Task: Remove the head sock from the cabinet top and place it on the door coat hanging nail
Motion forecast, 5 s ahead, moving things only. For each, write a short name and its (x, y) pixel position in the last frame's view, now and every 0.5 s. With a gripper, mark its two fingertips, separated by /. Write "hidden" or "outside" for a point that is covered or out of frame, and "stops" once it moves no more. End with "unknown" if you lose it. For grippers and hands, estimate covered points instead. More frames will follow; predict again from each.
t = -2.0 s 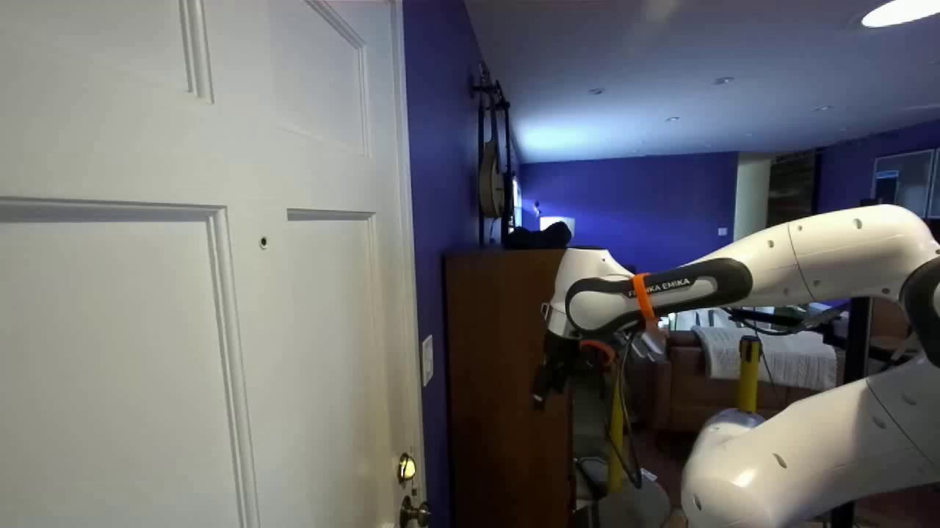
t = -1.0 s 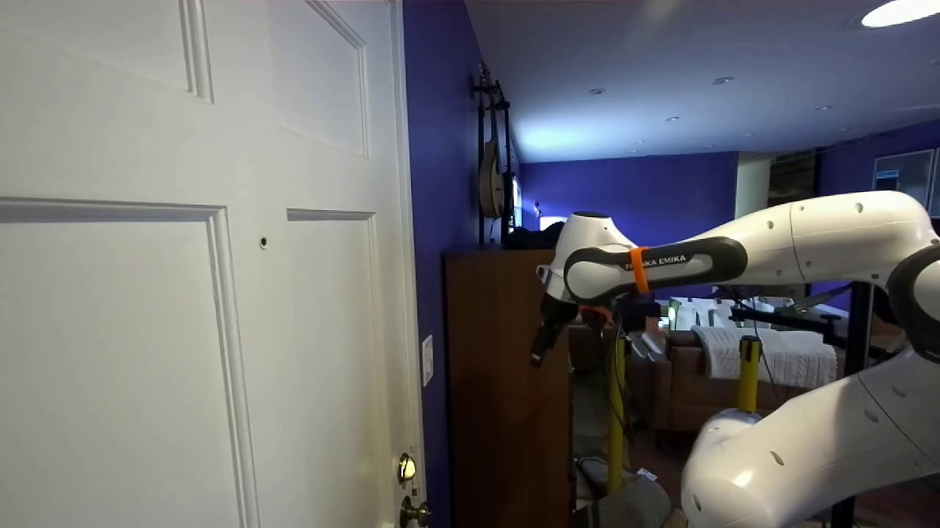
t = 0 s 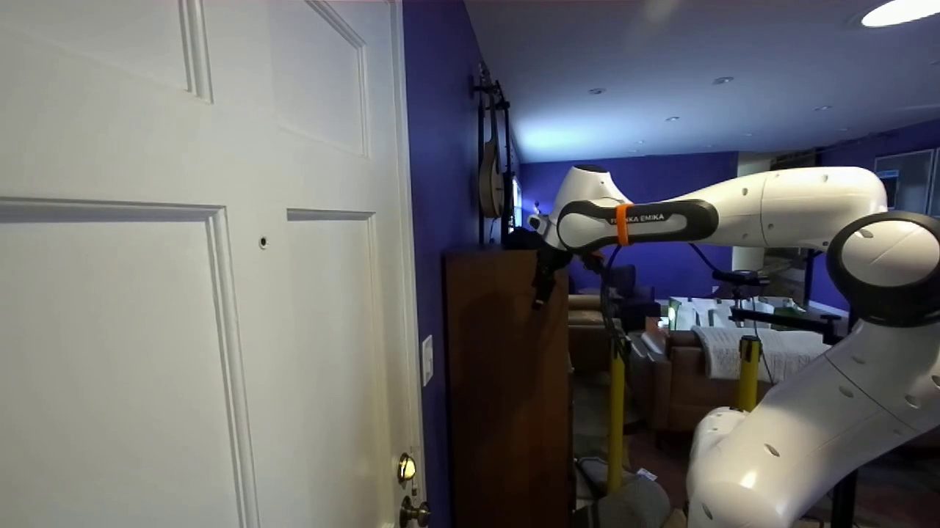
gripper: (536, 287)/(535, 307) (532, 248)/(531, 269) (530, 228)/(527, 246) (527, 225)/(523, 242) (531, 225)/(526, 241) (538, 218)/(533, 234) (537, 218)/(532, 234) (545, 222)/(537, 237) (548, 218)/(539, 233) (549, 223)/(543, 239) (539, 230)/(536, 238)

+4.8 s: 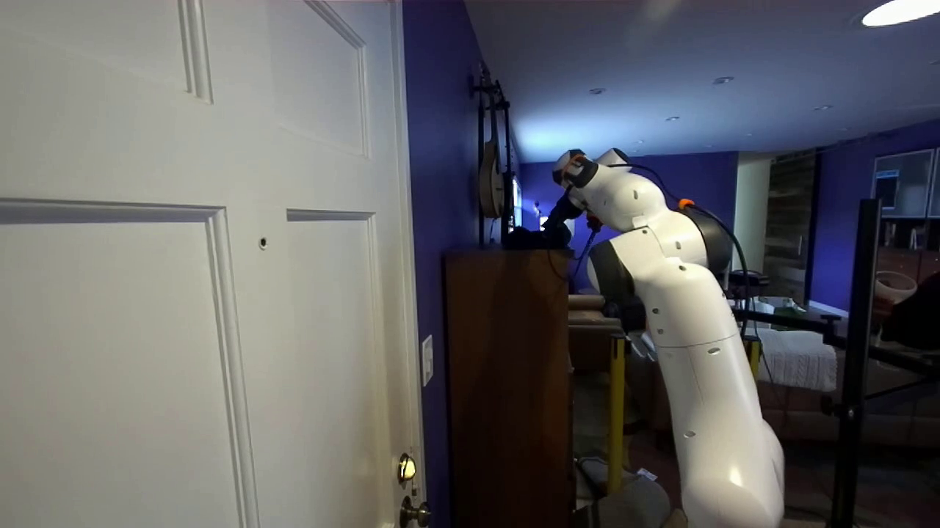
black head sock: (538, 236) (538, 236) (538, 235) (536, 232) (531, 246) (524, 268) (521, 277) (519, 282) (514, 297) (504, 334) (491, 373)
gripper: (544, 228)/(540, 239) (536, 234)/(535, 237) (534, 230)/(534, 230) (531, 221)/(531, 221) (530, 222)/(530, 222) (520, 237)/(520, 237) (519, 246)/(519, 246) (518, 247)/(518, 247) (508, 261)/(508, 261) (498, 296)/(498, 296) (479, 332)/(478, 333)

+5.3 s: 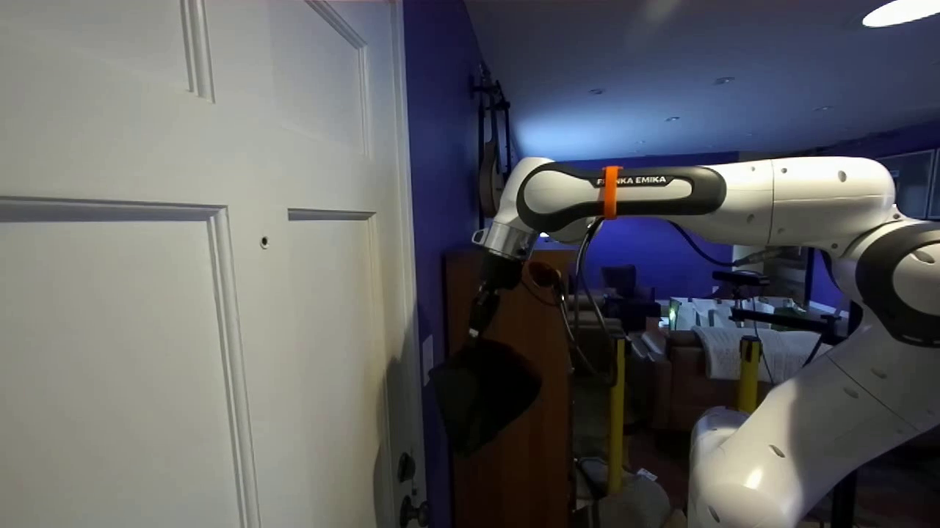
black head sock: (483, 392) (482, 394) (465, 428) (437, 481) (407, 518) (393, 527) (386, 527) (376, 527) hidden hidden hidden
gripper: (471, 347)/(471, 347) (471, 348)/(471, 348) (452, 378)/(452, 379) (420, 425)/(419, 426) (386, 463)/(384, 464) (373, 477)/(372, 478) (363, 500)/(361, 502) outside outside outside outside

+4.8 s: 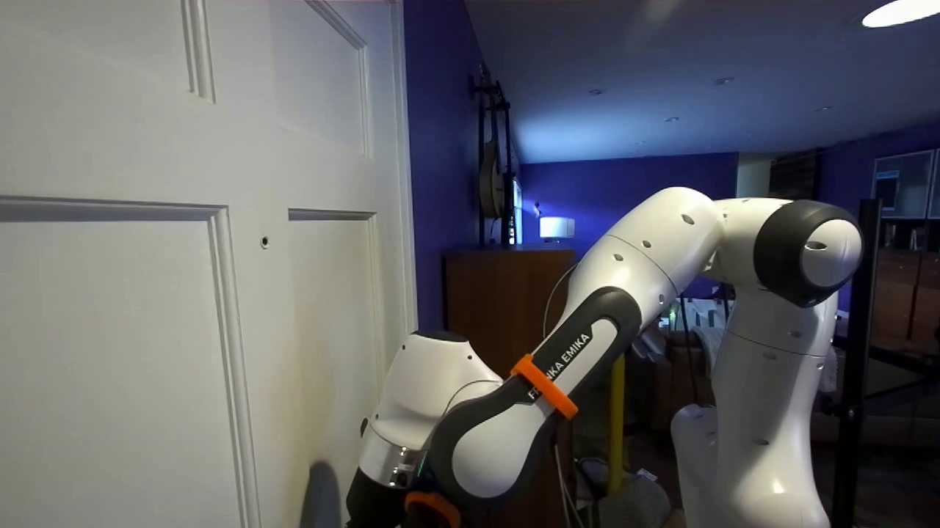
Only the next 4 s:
gripper: outside outside outside outside (371, 521)/outside (394, 457)/(366, 494) (415, 397)/(391, 430) (421, 366)/(396, 395) (425, 356)/(399, 382)

